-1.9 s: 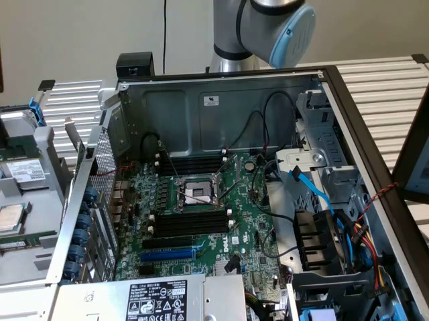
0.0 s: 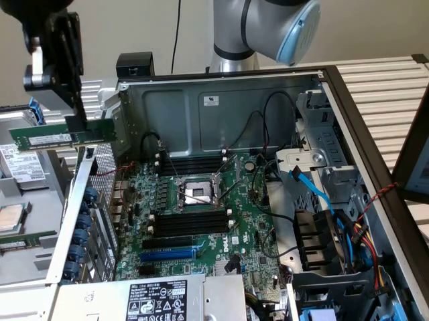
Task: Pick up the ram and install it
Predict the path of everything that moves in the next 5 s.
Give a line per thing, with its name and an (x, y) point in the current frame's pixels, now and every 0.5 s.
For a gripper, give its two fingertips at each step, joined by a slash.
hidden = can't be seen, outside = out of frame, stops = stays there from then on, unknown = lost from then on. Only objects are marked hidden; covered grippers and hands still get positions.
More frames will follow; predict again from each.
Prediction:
green RAM stick: (63, 134) (80, 130) (92, 128) (106, 126) (121, 122) (125, 122) (126, 122) (134, 121) (146, 120) (159, 120) (172, 120)
black two-finger gripper: (77, 132)/(79, 128) (93, 128)/(95, 124) (107, 126)/(108, 122) (121, 123)/(122, 120) (136, 120)/(137, 117) (140, 120)/(141, 116) (141, 120)/(142, 116) (150, 120)/(151, 116) (162, 120)/(162, 117) (175, 120)/(176, 117) (188, 120)/(188, 116)

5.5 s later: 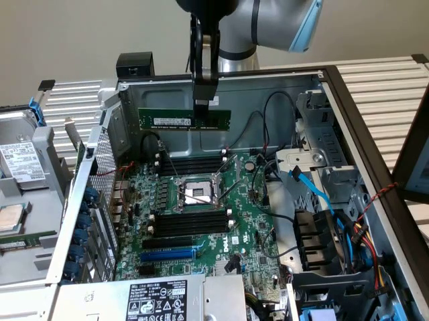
green RAM stick: (185, 120) (185, 120) (185, 120) (185, 120) (185, 120) (185, 120) (187, 125) (188, 131) (188, 137) (189, 143) (189, 148)
black two-finger gripper: (200, 119)/(200, 116) (200, 119)/(200, 116) (200, 119)/(200, 116) (200, 119)/(200, 116) (200, 119)/(200, 116) (201, 120)/(201, 116) (203, 124)/(203, 121) (203, 130)/(203, 127) (203, 137)/(203, 134) (203, 142)/(203, 139) (203, 148)/(203, 145)

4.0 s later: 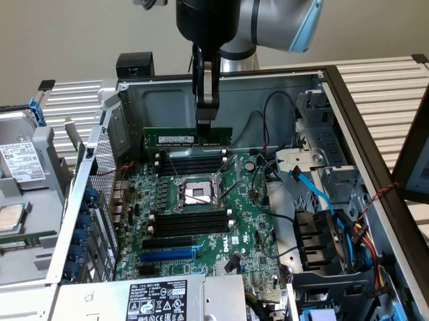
green RAM stick: (188, 137) (189, 143) (189, 148) (189, 154) (190, 159) (190, 164) (191, 168) (192, 172) (193, 177) (193, 182) (193, 186)
black two-finger gripper: (203, 137)/(203, 134) (203, 142)/(203, 139) (203, 148)/(203, 145) (204, 153)/(204, 150) (204, 158)/(204, 155) (205, 163)/(205, 160) (205, 168)/(205, 164) (206, 172)/(206, 168) (206, 176)/(206, 173) (206, 181)/(206, 178) (206, 186)/(206, 182)

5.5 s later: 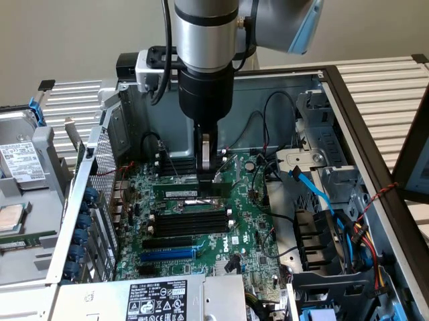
green RAM stick: (192, 191) (193, 196) (193, 200) (193, 203) (193, 207) (193, 211) (194, 214) stops
black two-finger gripper: (205, 190)/(205, 187) (206, 194)/(206, 190) (206, 198)/(206, 194) (206, 201)/(206, 198) (205, 205)/(205, 202) (205, 209)/(205, 205) (205, 212)/(205, 209) stops

